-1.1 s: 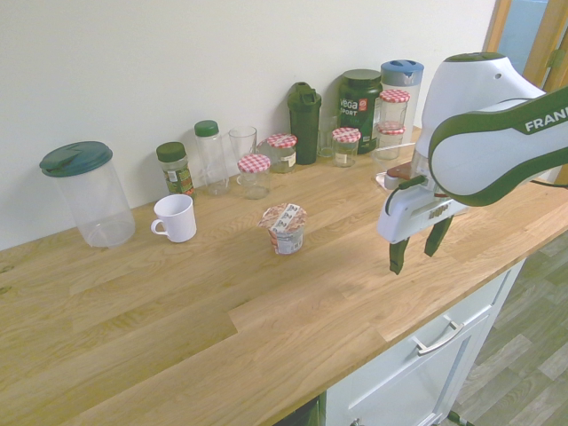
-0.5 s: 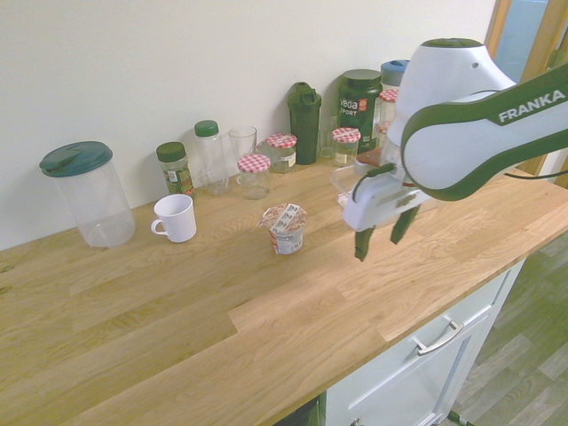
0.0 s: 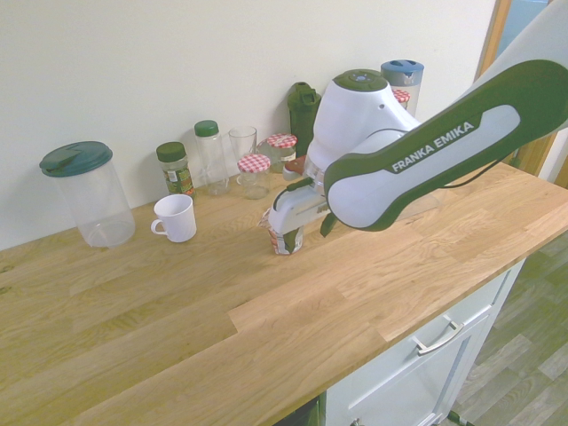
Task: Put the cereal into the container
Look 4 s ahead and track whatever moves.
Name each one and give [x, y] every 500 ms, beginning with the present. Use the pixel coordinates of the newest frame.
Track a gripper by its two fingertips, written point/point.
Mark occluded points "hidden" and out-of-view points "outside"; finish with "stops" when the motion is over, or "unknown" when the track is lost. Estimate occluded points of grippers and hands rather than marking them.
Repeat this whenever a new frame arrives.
small cereal cup with foil lid: [285, 230] [285, 228] [281, 227] [276, 230] [277, 215] [357, 151] [396, 166] [383, 179] [378, 192]
Franka robot gripper: [290, 254]/[323, 236] [272, 247]/[305, 230] [266, 244]/[298, 227] [265, 245]/[292, 230] [267, 231]/[293, 217] [342, 166]/[374, 154] [381, 179]/[412, 171] [368, 192]/[396, 185] [364, 204]/[392, 196]

